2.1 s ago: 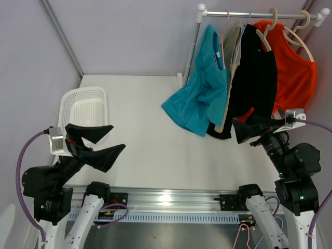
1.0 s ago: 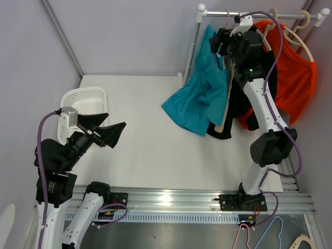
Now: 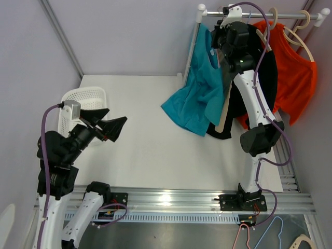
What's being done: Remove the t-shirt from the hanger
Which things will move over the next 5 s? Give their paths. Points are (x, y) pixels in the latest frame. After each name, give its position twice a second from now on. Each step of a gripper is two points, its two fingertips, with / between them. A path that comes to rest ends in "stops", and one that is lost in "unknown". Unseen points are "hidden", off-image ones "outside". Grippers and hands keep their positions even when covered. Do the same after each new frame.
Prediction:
teal t-shirt: (198, 92) (206, 99) (211, 117) (214, 118) (216, 122) (211, 140) (187, 131) (145, 90) (83, 93) (81, 109) (85, 95)
tan t-shirt: (220, 84) (220, 83) (218, 80) (218, 80) (217, 81) (214, 86) (217, 83) (214, 87) stops
pink wire hanger: (216, 47) (230, 56) (234, 83) (231, 86) (230, 88) (235, 98) (245, 132) (229, 91) (220, 56) (217, 44) (213, 51)
robot's left gripper: (110, 109)/(126, 116) (142, 99)/(153, 115) (200, 131)/(209, 151) (219, 127)/(228, 147) (236, 157)/(236, 157) (215, 150)/(215, 150) (173, 105)/(173, 105) (115, 39)/(115, 39) (52, 34)/(52, 34) (80, 72)/(80, 72) (68, 36)/(68, 36)
robot's right gripper: (212, 33)/(213, 33) (238, 46)/(238, 46) (233, 69)/(233, 69) (230, 73)/(230, 73) (227, 71)/(227, 71) (224, 74)/(224, 74) (242, 111)/(242, 111) (222, 72)/(222, 72) (225, 26)/(225, 26) (214, 28)/(214, 28) (208, 34)/(208, 34)

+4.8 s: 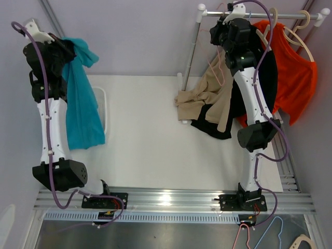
teal t-shirt: (82, 100) (86, 103) (89, 116) (90, 122) stops
tan t-shirt: (213, 88) (213, 88) (213, 88) (213, 88) (213, 88) (217, 86) (224, 83) (226, 100) (227, 108) (226, 108) (222, 135)
blue wire hanger: (240, 46) (240, 46) (240, 46) (240, 46) (240, 46) (243, 45) (250, 43) (252, 69) (254, 85) (250, 86) (251, 100)
robot's left gripper: (71, 41)/(71, 41) (71, 60)/(71, 60) (73, 85)/(83, 78) (73, 86)/(91, 75) (104, 78)/(124, 75) (116, 77)/(136, 79) (139, 79)/(158, 88) (200, 114)/(211, 135) (234, 129)/(241, 152) (247, 139)/(247, 139) (240, 165)/(240, 165)
robot's right gripper: (211, 31)/(211, 31) (207, 33)/(207, 33) (201, 42)/(217, 43) (250, 25)/(269, 29) (236, 40)/(251, 44) (242, 37)/(242, 37) (248, 32)/(248, 32) (252, 62)/(252, 62) (254, 76)/(254, 76) (252, 76)/(252, 76) (247, 82)/(247, 82)

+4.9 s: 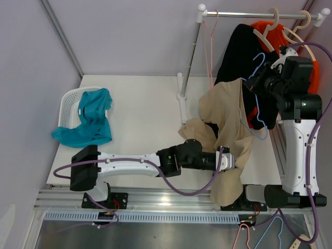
tan t-shirt: (224, 136) (208, 130) (210, 132) (170, 128) (122, 95) (103, 78) (74, 82) (73, 94) (75, 99) (77, 103) (84, 112)
blue wire hanger: (251, 100) (254, 105) (253, 83) (242, 51) (233, 48) (226, 47) (225, 48) (229, 49) (228, 48) (225, 47) (224, 47)
robot's left gripper: (243, 167)/(243, 167) (217, 116)/(217, 116) (207, 135)/(207, 135) (157, 95)/(157, 95) (94, 38)/(94, 38) (76, 28)/(76, 28) (23, 24)/(23, 24) (14, 39)/(33, 28) (18, 42)/(38, 29) (23, 53)/(45, 41) (26, 65)/(51, 56)
robot's right gripper: (247, 82)/(247, 82) (256, 87)/(256, 87) (256, 67)/(256, 67) (244, 36)/(244, 36) (232, 28)/(232, 28) (226, 36)/(226, 36) (225, 36)/(225, 36) (220, 41)/(227, 42) (220, 42)/(233, 45) (237, 32)/(255, 35) (234, 37)/(251, 41)

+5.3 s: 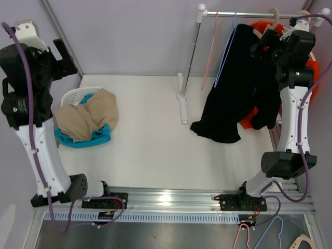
black t-shirt: (243, 88) (243, 88) (243, 88) (241, 88) (239, 85) (244, 87) (247, 112) (249, 128) (250, 130) (247, 142) (240, 149)
orange t-shirt: (280, 77) (280, 77) (280, 77) (278, 77) (277, 77) (275, 76) (272, 74) stops
beige rounded plastic hanger: (264, 46) (264, 46) (264, 46) (260, 46) (256, 44) (265, 52) (269, 84) (269, 102) (266, 103) (264, 107) (262, 109)
robot's left gripper: (44, 63)/(70, 57) (122, 77)/(143, 83) (138, 85)/(157, 94) (132, 88)/(151, 97) (131, 84)/(151, 89) (134, 91)/(151, 99) (195, 119)/(206, 139) (231, 132)/(238, 155) (260, 149)/(260, 152) (255, 179)/(255, 179) (245, 199)/(245, 199)
robot's right gripper: (252, 48)/(269, 54) (265, 36)/(282, 40) (260, 34)/(273, 36) (263, 28)/(265, 28) (262, 26)/(262, 26) (275, 27)/(275, 27) (284, 73)/(285, 73) (284, 82)/(285, 82) (281, 82)/(281, 82) (274, 84)/(274, 85) (273, 83)/(274, 84)

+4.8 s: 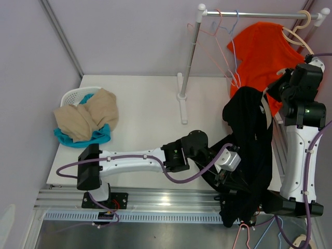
black t-shirt: (245, 155) (233, 143) (209, 137) (185, 118) (116, 80) (103, 97) (98, 109) (97, 113) stops
beige rounded plastic hanger: (262, 110) (262, 108) (254, 108) (257, 84) (254, 48) (240, 46) (234, 47) (255, 49) (248, 49) stops
robot's left gripper: (252, 193)/(252, 193) (215, 157)/(215, 157) (189, 121)/(189, 121) (161, 88)/(161, 88) (89, 4)/(89, 4) (62, 49)/(62, 49) (70, 88)/(70, 88) (56, 106)/(57, 106) (48, 119)/(60, 103) (58, 106)/(75, 90) (68, 106)/(87, 94)
robot's right gripper: (272, 86)/(272, 86) (276, 80)/(276, 80) (262, 85)/(262, 85) (267, 63)/(268, 63) (267, 15)/(267, 15) (246, 22)/(246, 22) (233, 28)/(243, 29) (264, 32)/(280, 39) (289, 28)/(308, 35) (306, 36)/(321, 43) (294, 38)/(304, 42)

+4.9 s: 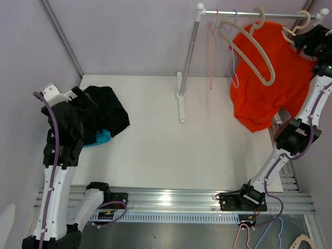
orange t-shirt: (270, 76) (266, 75) (266, 73) (265, 89) (253, 114) (251, 127) (251, 130) (245, 151) (240, 151) (235, 146) (204, 129)
cream plastic hanger: (296, 43) (292, 42) (292, 37) (290, 57) (281, 95) (279, 103) (277, 104) (270, 110) (262, 121) (259, 133) (256, 109)
robot's left gripper: (68, 106)/(87, 94) (71, 105)/(90, 93) (77, 100)/(97, 93) (91, 93)/(112, 90) (160, 107)/(174, 123) (222, 141)/(226, 161) (251, 148)/(251, 148) (239, 182)/(239, 182) (239, 155)/(239, 155) (219, 127)/(219, 127) (189, 93)/(189, 93)
robot's right gripper: (295, 38)/(306, 42) (293, 40)/(294, 40) (290, 36)/(291, 36) (294, 45)/(295, 46) (278, 84)/(279, 85) (282, 94)/(284, 96) (280, 94)/(282, 96) (274, 99)/(276, 100) (266, 102)/(268, 103) (262, 125)/(263, 126) (253, 96)/(255, 96)

